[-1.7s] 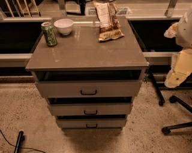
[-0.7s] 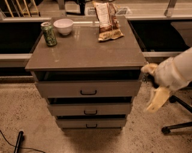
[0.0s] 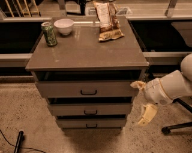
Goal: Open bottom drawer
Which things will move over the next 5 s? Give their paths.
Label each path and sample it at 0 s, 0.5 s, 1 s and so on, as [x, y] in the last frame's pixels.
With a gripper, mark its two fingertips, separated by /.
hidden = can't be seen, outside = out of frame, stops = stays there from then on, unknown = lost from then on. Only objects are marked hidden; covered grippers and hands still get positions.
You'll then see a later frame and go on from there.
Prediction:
robot gripper with yellow fingers: [131, 85]/[139, 124] [129, 98]/[133, 135] [127, 110]/[127, 145] [128, 102]/[129, 136] [126, 105]/[126, 137] [121, 113]/[121, 144] [119, 117]/[118, 147] [116, 119]/[115, 147] [114, 121]/[112, 147] [113, 121]/[112, 146] [113, 118]/[113, 143]

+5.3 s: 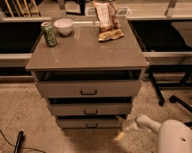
gray drawer with black handle: [91, 121] [91, 121] [91, 123] [91, 125] [91, 126] [91, 126] [91, 126] [91, 129] [91, 133] stops
robot gripper with yellow fingers: [116, 117]/[115, 139] [115, 116]/[114, 133] [113, 120]/[113, 128] [113, 124]/[113, 131] [113, 124]/[113, 131] [112, 123]/[114, 137] [112, 122]/[114, 143] [110, 130]/[112, 144] [108, 139]/[110, 145] [106, 127]/[115, 152] [105, 126]/[114, 152]

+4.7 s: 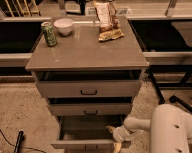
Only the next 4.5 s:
robot gripper with yellow fingers: [106, 127]/[115, 152] [105, 125]/[113, 152] [105, 126]/[111, 146] [108, 129]/[110, 138] [111, 132]/[112, 134] [110, 133]/[111, 135] [110, 137]/[111, 140] [108, 141]/[109, 144] [105, 142]/[106, 145] [102, 143]/[103, 146]

